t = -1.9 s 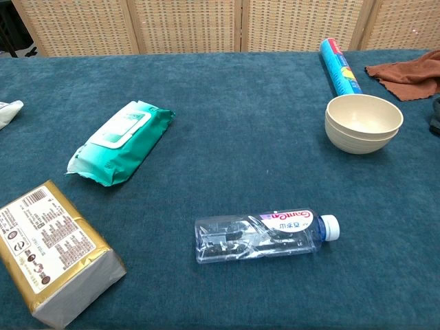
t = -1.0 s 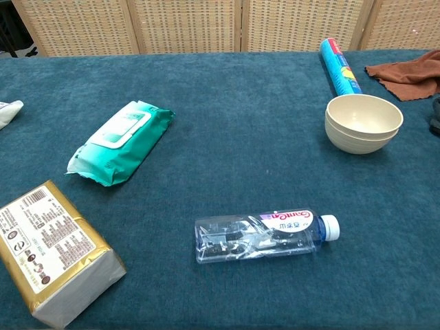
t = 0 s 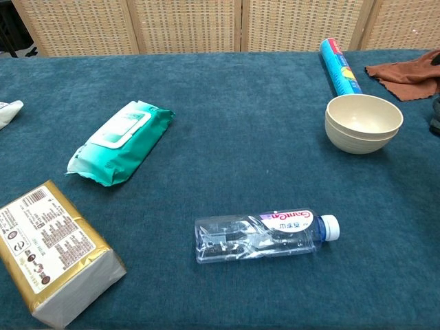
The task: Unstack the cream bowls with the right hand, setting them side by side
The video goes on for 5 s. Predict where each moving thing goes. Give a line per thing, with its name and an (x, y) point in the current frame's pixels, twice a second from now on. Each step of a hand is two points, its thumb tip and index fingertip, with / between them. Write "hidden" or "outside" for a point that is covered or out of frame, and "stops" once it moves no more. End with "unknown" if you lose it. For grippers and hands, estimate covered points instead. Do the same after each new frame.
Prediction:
right robot hand: outside (393, 129)/(384, 106) (379, 140)/(370, 118) (380, 141)/(372, 120) (382, 143)/(375, 122) (386, 142)/(379, 124) (389, 139)/(382, 125) (392, 139)/(385, 127) (392, 139)/(389, 130) (392, 139)/(393, 129) (392, 133)/(393, 123)

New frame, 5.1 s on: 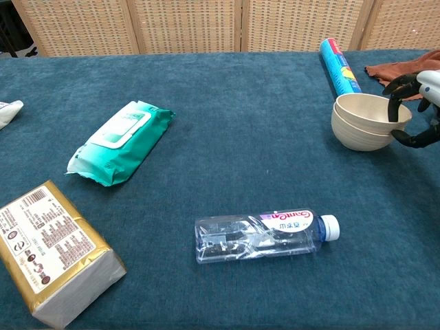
cream bowl: (372, 118) (376, 104) (368, 87) (339, 83) (308, 92) (300, 99) (307, 117) (298, 134) (295, 144) stops
right robot hand: (392, 132)/(393, 121) (395, 117)/(396, 105) (385, 100)/(386, 88) (355, 97)/(356, 84) (322, 106)/(323, 94) (314, 114)/(315, 102) (327, 133)/(328, 122) (314, 149)/(315, 136) (314, 161)/(311, 145) (315, 165)/(304, 130) (321, 163)/(309, 123)

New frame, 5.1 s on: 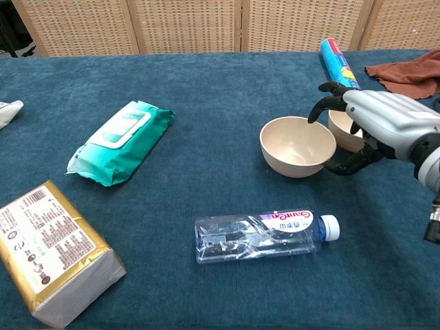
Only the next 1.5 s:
right robot hand: (322, 163)/(310, 122) (349, 138)/(329, 94) outside outside

